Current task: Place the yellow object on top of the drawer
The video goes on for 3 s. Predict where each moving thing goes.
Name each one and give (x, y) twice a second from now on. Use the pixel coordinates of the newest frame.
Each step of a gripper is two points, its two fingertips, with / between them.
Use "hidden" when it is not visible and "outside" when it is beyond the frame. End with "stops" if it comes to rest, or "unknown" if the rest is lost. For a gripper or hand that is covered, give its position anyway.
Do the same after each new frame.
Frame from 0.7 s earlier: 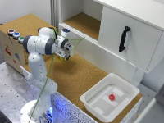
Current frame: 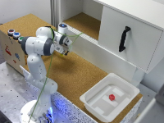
yellow block: (62, 54) (58, 42) (54, 30) (52, 27) hidden hidden hidden
gripper: (65, 51)/(62, 50) (61, 36)/(58, 35) (56, 27)/(53, 28) (53, 24)/(51, 26) (52, 23)/(49, 24) (50, 23)/(48, 25) (49, 23)/(47, 25)

